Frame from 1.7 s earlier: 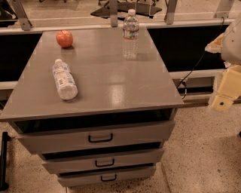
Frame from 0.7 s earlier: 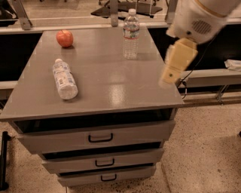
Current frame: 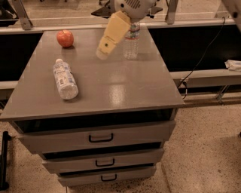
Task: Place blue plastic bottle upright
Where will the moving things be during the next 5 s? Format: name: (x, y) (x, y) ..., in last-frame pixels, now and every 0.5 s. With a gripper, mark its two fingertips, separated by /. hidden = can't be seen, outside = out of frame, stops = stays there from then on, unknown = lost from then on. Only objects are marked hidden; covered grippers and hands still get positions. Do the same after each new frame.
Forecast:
clear plastic bottle with blue and white label: (65, 80) (65, 80) (65, 80) (65, 80) (65, 80) (65, 80) (65, 80) (65, 80) (66, 80) (68, 75) (73, 60)
robot gripper with yellow fingers: (101, 57)/(115, 14) (96, 53)/(114, 14) (84, 52)/(110, 22) (68, 53)/(103, 34) (52, 54)/(97, 46) (44, 60)/(91, 56) (37, 66)/(85, 63) (38, 72)/(83, 67) (47, 76)/(78, 70) (55, 72)/(75, 66) (59, 57)/(77, 51)

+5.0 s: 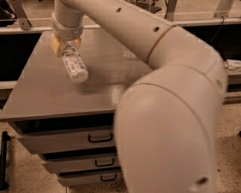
clear plastic bottle with blue and white label: (73, 60) (82, 55) (89, 47) (93, 41) (95, 41) (102, 40) (111, 41) (112, 43) (109, 46) (108, 48) (107, 49)
robot gripper with yellow fingers: (59, 57)/(77, 51) (66, 50)/(81, 40) (73, 41)/(85, 30) (77, 34)/(87, 22) (79, 34)/(89, 21) (87, 35)/(96, 21) (96, 36)/(105, 21) (99, 39)/(107, 23) (98, 42)/(106, 26) (97, 44)/(106, 28) (97, 46)/(106, 29)

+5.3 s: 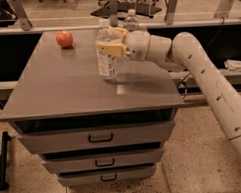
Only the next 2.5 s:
clear plastic bottle with blue and white label: (107, 50) (106, 53) (107, 56) stops
robot gripper with yellow fingers: (97, 47)/(107, 30) (96, 50)/(106, 33) (98, 60)/(107, 36) (101, 70)/(114, 35) (118, 65)/(135, 25) (132, 58)/(150, 18)

